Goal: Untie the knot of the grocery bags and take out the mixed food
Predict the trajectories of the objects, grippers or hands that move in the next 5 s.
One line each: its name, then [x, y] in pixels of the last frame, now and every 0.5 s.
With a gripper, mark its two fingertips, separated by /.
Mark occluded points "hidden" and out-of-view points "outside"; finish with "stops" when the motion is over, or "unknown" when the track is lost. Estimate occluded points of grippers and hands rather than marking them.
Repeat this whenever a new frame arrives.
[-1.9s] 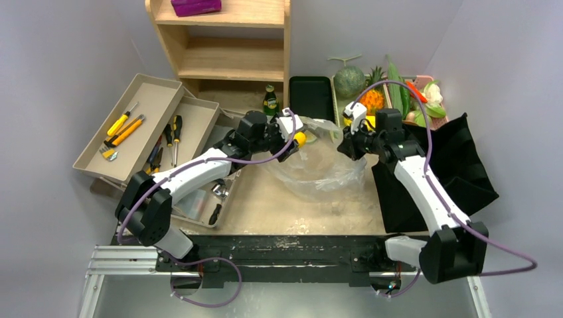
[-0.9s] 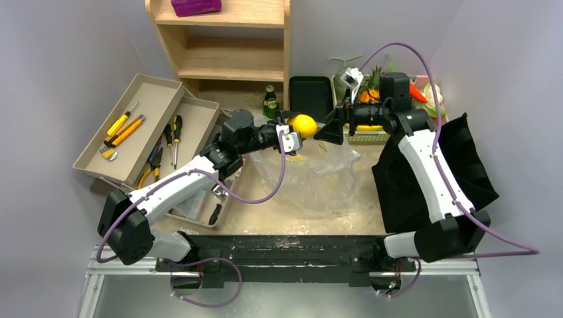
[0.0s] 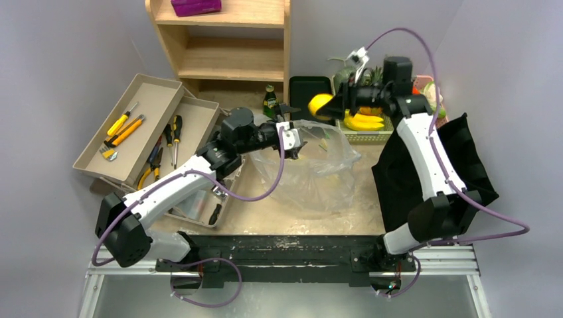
yellow mango: [323, 106] hidden [364, 112] [374, 121] [373, 120] [372, 119] [371, 119] [370, 119] [370, 119] hidden hidden
black fabric bag: [431, 176] [431, 176] [431, 176] [431, 176] [431, 176] [431, 176] [431, 176] [431, 176] [434, 163] [409, 117] [397, 117]
robot's left gripper: [300, 112]/[307, 141] [277, 110]/[289, 135] [263, 113]/[278, 135] [267, 127]/[276, 150] [283, 123]/[290, 148] [337, 112]/[339, 140] [330, 120]/[335, 145] [316, 114]/[324, 139] [316, 113]/[323, 138] [293, 96]/[307, 117] [255, 76]/[278, 90]
robot's right gripper: [319, 112]/[325, 106] [350, 83]/[364, 80] [353, 110]/[371, 103] [345, 108]/[364, 100] [356, 109]/[379, 95] [378, 99]/[408, 90] [396, 163]/[426, 153] [408, 166]/[408, 166] [425, 130]/[425, 130] [414, 90]/[414, 90] [401, 60]/[401, 60]

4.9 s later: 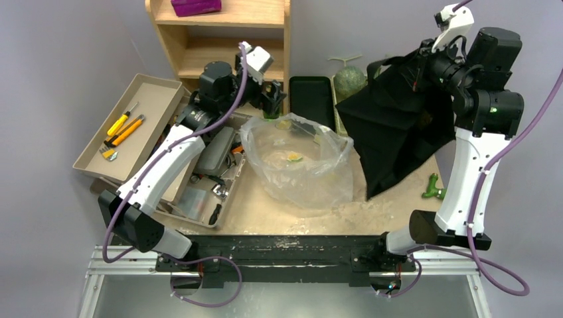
clear plastic bag: [299, 161] [300, 159] [294, 167] [292, 174] [292, 180] [291, 187] [334, 180] [338, 191] [363, 184] [382, 179] [390, 186]
black fabric bag: [399, 120] [383, 95] [341, 83] [328, 90] [325, 102] [323, 113] [386, 140] [359, 113] [341, 105] [326, 114] [343, 160]
brown chips packet: hidden hidden hidden hidden hidden hidden [395, 145] [367, 125] [350, 117] [336, 112] hidden
robot's left gripper: [264, 76]/[285, 93] [236, 87]/[260, 95] [219, 90]/[243, 95] [198, 87]/[223, 88] [158, 83]/[185, 76] [172, 80]/[196, 77] [251, 131]/[256, 147] [322, 163]/[322, 180] [337, 155]/[335, 182] [253, 106]/[267, 129] [231, 108]/[246, 130]
robot's right gripper: [403, 65]/[403, 65] [385, 30]/[385, 30] [330, 16]/[330, 16] [259, 30]/[259, 30] [217, 58]/[217, 58] [290, 72]/[290, 72] [365, 69]/[365, 69] [353, 23]/[353, 23] [346, 16]/[346, 16] [311, 49]/[311, 49] [317, 127]/[317, 127]

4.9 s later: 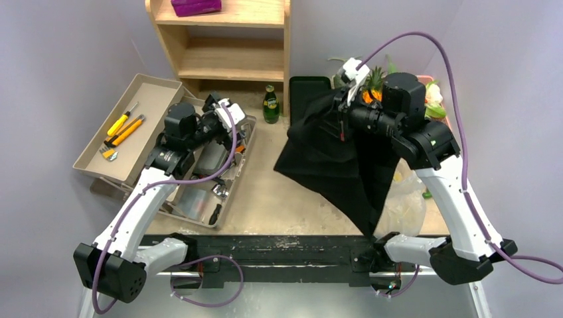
black fabric bag: [343, 159] [340, 169] [312, 157] stops
brown chips packet: hidden [347, 164] [318, 162] [315, 161] [314, 164] [314, 165] [315, 165] [316, 165] [316, 165] hidden hidden
robot's left gripper: [230, 107]/[246, 129] [239, 116]/[252, 139] [252, 115]/[260, 141] [304, 94]/[309, 117] [295, 151]/[292, 165] [302, 142]/[300, 160] [331, 142]/[331, 166] [328, 144]/[330, 156] [332, 117]/[334, 125] [355, 119]/[357, 130] [367, 119]/[369, 136]
robot's right gripper: [315, 120]/[315, 120] [311, 134]/[311, 134] [285, 113]/[302, 97] [321, 105]/[348, 97] [329, 128]/[353, 127] [333, 128]/[354, 119] [355, 123]/[377, 115] [362, 123]/[387, 114] [362, 128]/[386, 118] [375, 118]/[405, 110] [393, 103]/[428, 99]

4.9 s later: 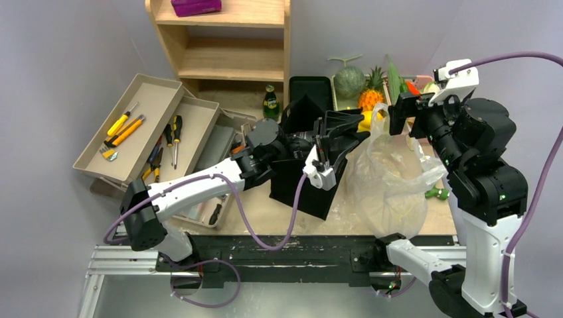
clear plastic bag: [391, 177] [393, 177] [394, 178] [394, 181] [393, 183] [392, 184] [391, 184] [389, 184] [390, 185] [401, 183] [418, 180]
black fabric bag: [311, 161] [315, 159] [318, 157] [318, 157] [317, 158] [312, 159] [311, 159] [311, 159] [312, 159] [318, 157] [326, 154]
robot's left gripper: [365, 120]/[366, 134] [392, 146]/[386, 167] [386, 189]/[372, 204] [371, 203]/[357, 213] [375, 193]/[359, 206] [363, 171]/[350, 187] [310, 120]/[309, 142] [304, 135]/[304, 151] [298, 140]/[299, 155] [287, 163]/[285, 175] [312, 148]/[311, 165]
robot's right gripper: [391, 104]/[425, 100] [410, 101]/[448, 101] [380, 120]/[409, 113] [346, 145]/[360, 140] [352, 152]/[362, 148] [364, 154]/[371, 152] [352, 133]/[374, 126] [344, 137]/[361, 142] [340, 147]/[351, 152] [352, 141]/[352, 141] [351, 134]/[351, 134]

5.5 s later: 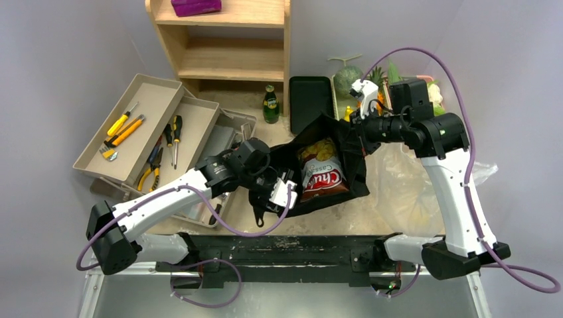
black fabric bag: [317, 167] [315, 171] [317, 170] [320, 172] [325, 174] [325, 172] [320, 170] [327, 174] stops
brown chips packet: [322, 169] [323, 183] [324, 183] [318, 184] [315, 178] [317, 179] [314, 174] [300, 165] [278, 119] [247, 68] [226, 50]
robot's left gripper: [291, 185]/[284, 202] [319, 160]/[320, 189] [318, 168]/[322, 197] [314, 170]/[316, 178] [302, 141]/[302, 142] [324, 166]/[323, 194] [313, 174]/[313, 174] [294, 154]/[294, 155] [262, 107]/[262, 108] [240, 60]/[240, 61] [232, 51]/[232, 52]

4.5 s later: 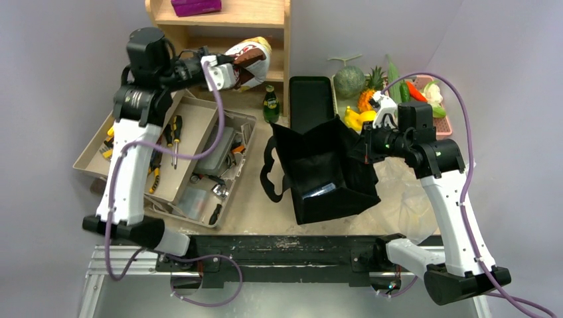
brown chips packet: [245, 64] [225, 49] [216, 50] [213, 51] stops
blue and silver can: [319, 192] [319, 192] [319, 192] [319, 192] [321, 186] [323, 177] [320, 185] [319, 193] [324, 189] hidden [324, 191]
robot's left gripper: [240, 59]/[240, 60] [230, 51]/[230, 51] [221, 50]/[220, 64] [223, 62]/[224, 92] [252, 82]/[256, 114] [295, 138]/[291, 160] [330, 151]/[329, 163] [298, 186]/[298, 197] [318, 172]/[321, 188] [306, 176]/[307, 190] [303, 183]/[303, 183]
robot's right gripper: [348, 152]/[348, 152] [350, 151]/[350, 151] [350, 150]/[350, 150] [350, 149]/[350, 149] [350, 134]/[350, 134] [351, 127]/[351, 127] [351, 140]/[351, 140] [353, 150]/[353, 150] [356, 152]/[356, 152] [365, 149]/[365, 149] [366, 149]/[366, 149]

